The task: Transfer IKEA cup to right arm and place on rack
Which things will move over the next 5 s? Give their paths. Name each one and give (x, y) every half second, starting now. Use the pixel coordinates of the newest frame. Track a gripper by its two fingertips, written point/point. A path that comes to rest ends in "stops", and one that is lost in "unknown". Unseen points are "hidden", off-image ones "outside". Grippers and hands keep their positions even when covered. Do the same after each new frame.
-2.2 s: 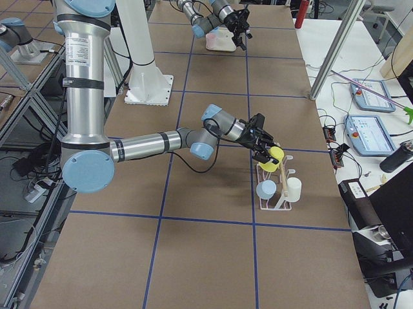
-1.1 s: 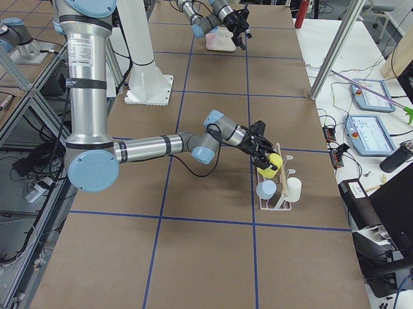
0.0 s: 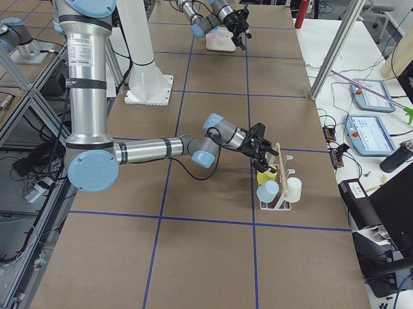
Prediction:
robot's left gripper: (245, 49)/(251, 38) (245, 44)/(248, 35) (242, 25)/(243, 21) (238, 11)/(236, 12) (228, 11)/(224, 14) (228, 5)/(222, 11) (229, 8)/(223, 13) (226, 9)/(221, 14) (223, 10)/(218, 14) stops
robot's right gripper: (278, 156)/(276, 171) (279, 135)/(278, 152) (270, 113)/(269, 132) (259, 87)/(256, 108) (254, 69)/(250, 89) (252, 64)/(248, 84) stops

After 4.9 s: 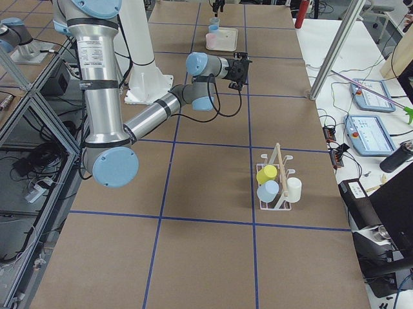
grey cup: (214, 23) (214, 23) (214, 23) (214, 23) (220, 18) (230, 11) (250, 4) (254, 12) (259, 21) (261, 27) (259, 29)
robot's left gripper: (221, 12)/(216, 16) (220, 15)/(215, 19) (219, 17)/(214, 21) (217, 20)/(216, 21) (218, 18)/(218, 18) (231, 6)/(231, 6) outside (262, 4)/(262, 4) (259, 19)/(259, 19) (255, 32)/(255, 32) (254, 35)/(254, 34)
robot's right gripper: (251, 63)/(247, 83) (251, 63)/(247, 83) (251, 64)/(247, 84) (251, 64)/(247, 84) (251, 64)/(247, 84) (251, 63)/(247, 84) (251, 63)/(247, 83) (251, 64)/(247, 84) (251, 63)/(247, 83) (248, 58)/(244, 78) (245, 41)/(239, 60)

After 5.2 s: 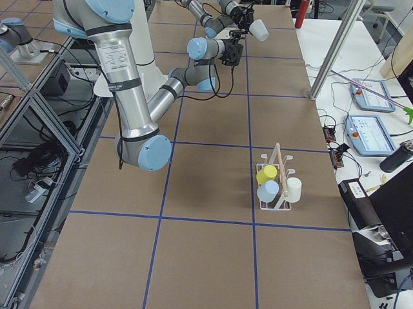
grey cup: (259, 30) (258, 29) (258, 28) (256, 28) (254, 31) (252, 33) (251, 35) (249, 36) (248, 37) stops
robot's left gripper: (254, 32)/(255, 32) (255, 28)/(255, 28) (252, 31)/(253, 31) (251, 34)/(251, 33) (248, 36)/(248, 36) (245, 38)/(246, 38) (244, 38)/(244, 38) (242, 40)/(242, 39) (240, 40)/(240, 40) (239, 40)/(239, 40) (236, 41)/(237, 41)
robot's right gripper: (242, 36)/(237, 54) (246, 24)/(240, 42) (249, 27)/(243, 45) stops

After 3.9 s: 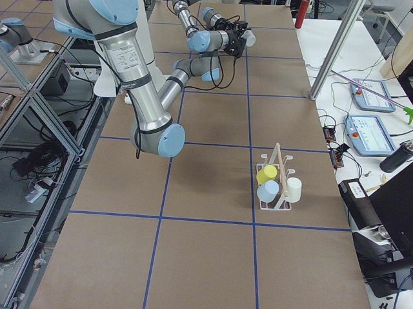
grey cup: (248, 37) (247, 38) (245, 39) (244, 40) (246, 39) (248, 38) (257, 43) (277, 57) (296, 75) (312, 116) (309, 129)
robot's left gripper: (240, 40)/(240, 40) (239, 40)/(239, 39) (237, 41)/(237, 41) (235, 42)/(235, 41) (233, 42)/(234, 41) (230, 46)/(237, 36) (229, 47)/(238, 30) (237, 42)/(243, 24) (250, 41)/(254, 26) (257, 39)/(261, 29) (258, 38)/(262, 30)
robot's right gripper: (250, 29)/(244, 47) (250, 29)/(244, 47) (250, 30)/(244, 47) (250, 30)/(244, 48) (250, 32)/(245, 46) (252, 32)/(248, 45) (265, 33)/(260, 46) (289, 49)/(285, 63) (310, 76)/(307, 91) (326, 109)/(324, 121) (329, 133)/(329, 145)

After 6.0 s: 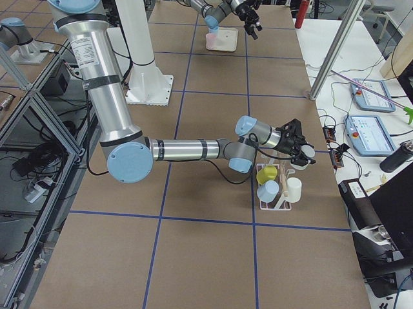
grey cup: (302, 157) (300, 159) (299, 162) (298, 164) (297, 166) (296, 168) (295, 169) (294, 170) (293, 171) (293, 173) (292, 175)
robot's right gripper: (313, 149)/(315, 162) (310, 153)/(312, 166) (308, 155)/(309, 168) (305, 156)/(306, 169) (303, 160)/(304, 172) (305, 162)/(306, 175) (307, 163)/(308, 176) (304, 163)/(305, 176) (303, 164)/(304, 176) (305, 161)/(306, 179) (311, 151)/(313, 170)

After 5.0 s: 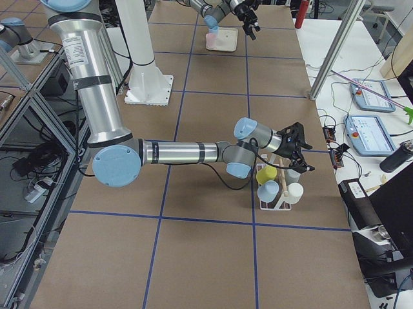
blue cup: (213, 30) (213, 30) (213, 30) (213, 30) (213, 30) (213, 30) (213, 30) (213, 30) (213, 30) (220, 25) (228, 18)
robot's left gripper: (255, 38)/(259, 30) (260, 30)/(263, 26) (253, 18)/(252, 18) (239, 12)/(236, 15) (228, 14)/(225, 18) (223, 19)/(220, 23) (220, 23)/(216, 27) (218, 23)/(214, 27) (217, 26)/(214, 29) (216, 28)/(216, 29) (221, 18)/(221, 19)
robot's right gripper: (311, 149)/(313, 168) (307, 110)/(306, 131) (283, 72)/(279, 93) (267, 63)/(264, 83) (264, 62)/(261, 82) (264, 60)/(261, 80) stops

